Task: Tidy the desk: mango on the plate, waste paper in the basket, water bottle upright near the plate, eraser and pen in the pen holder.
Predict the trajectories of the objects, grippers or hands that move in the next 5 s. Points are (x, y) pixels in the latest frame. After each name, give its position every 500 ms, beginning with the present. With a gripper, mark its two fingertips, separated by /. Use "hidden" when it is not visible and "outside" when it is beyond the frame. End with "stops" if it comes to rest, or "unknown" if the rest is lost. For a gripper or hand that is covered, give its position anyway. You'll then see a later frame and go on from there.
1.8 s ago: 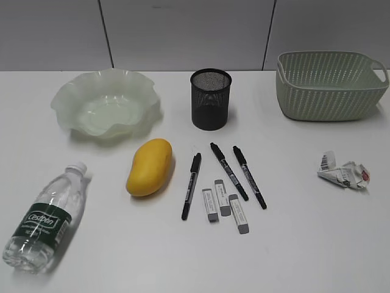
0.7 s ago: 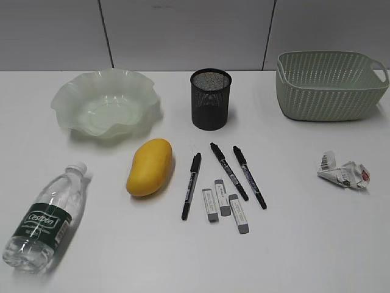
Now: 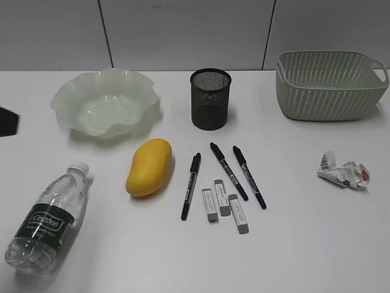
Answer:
yellow mango: (149, 167) (149, 167) (153, 169) (152, 135) (119, 94) (104, 87) (106, 99) (105, 108) (108, 114) stops
pale green wavy plate: (105, 102) (105, 102) (105, 102) (105, 102) (105, 102) (105, 102) (102, 105) (97, 109) stops
robot's left gripper: outside/(5, 124) (119, 143)/(148, 148) (138, 158)/(169, 165) (139, 169)/(167, 175) (92, 54)/(122, 58) (97, 93)/(123, 95) (89, 118)/(116, 120) (94, 113)/(120, 114) (91, 115)/(121, 118) (29, 66)/(63, 71) outside

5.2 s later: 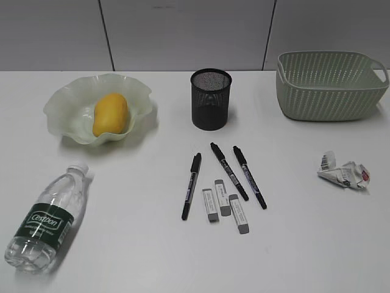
clear water bottle with green label: (47, 219) (47, 219) (47, 219) (47, 219) (47, 219) (47, 219) (47, 219) (47, 219) (47, 219) (47, 219) (47, 210)
robot's left gripper: outside outside outside outside outside outside outside outside outside (41, 174)/(79, 180) (57, 191)/(77, 195)
robot's right gripper: outside outside/(224, 6) (364, 163)/outside (361, 154)/(361, 154) (347, 50)/(348, 49) (346, 63)/(378, 60) outside outside stops

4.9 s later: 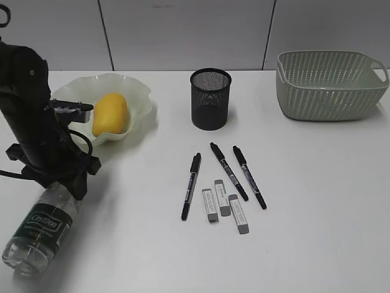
clear water bottle with green label: (46, 220) (55, 163) (62, 159) (76, 150) (76, 155) stops
robot's left gripper: (56, 192)/(80, 196) (43, 135)/(65, 138) (47, 130)/(68, 137) (62, 127)/(82, 134) (55, 134)/(83, 145) (21, 96)/(52, 103) outside stops
robot's right gripper: outside outside outside outside outside outside outside outside (315, 154)/(337, 150) (236, 151)/(254, 148) (237, 155)/(253, 150)

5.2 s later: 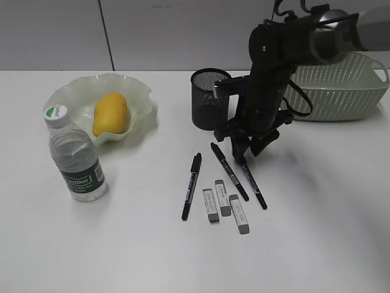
black marker pen: (250, 177) (252, 175) (256, 123) (232, 62) (206, 32) (206, 59) (205, 86) (205, 90) stops
robot's left gripper: outside outside outside outside outside outside outside outside outside outside (7, 120)/(30, 126)
robot's right gripper: (237, 157)/(253, 152) (237, 160)/(243, 158) (240, 133)/(243, 132) outside (199, 19)/(203, 18) (199, 63)/(210, 60) (223, 59)/(250, 50) (378, 182)/outside outside outside outside

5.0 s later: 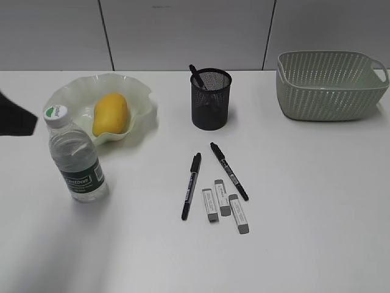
black marker pen: (191, 186) (191, 186) (191, 186) (207, 129) (218, 78) (216, 51) (215, 68) (216, 82) (216, 86) (216, 90) (216, 90)
robot's left gripper: (7, 120)/(30, 126) (157, 135)/(178, 143) (189, 159)/(211, 167) (192, 168)/(197, 170) (228, 16)/(234, 17) (217, 27)/(221, 27) (210, 55)/(218, 56) (195, 20)/(220, 23) (79, 63)/(103, 71) outside outside

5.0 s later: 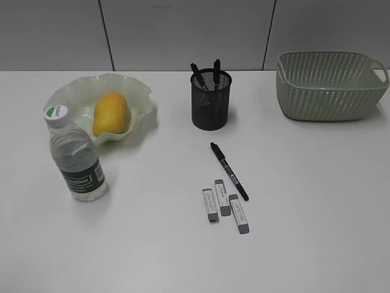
black marker pen: (229, 172) (229, 172) (229, 172) (229, 172) (229, 172) (228, 172) (227, 173) (212, 107) (196, 35) (209, 60) (210, 87)
robot's right gripper: outside outside outside outside (257, 130)/(280, 120) (210, 164)/(230, 156) (217, 166)/(221, 164) (165, 37)/(170, 35) (188, 19)/(194, 17) (205, 43)/(210, 42) (199, 54)/(219, 50)

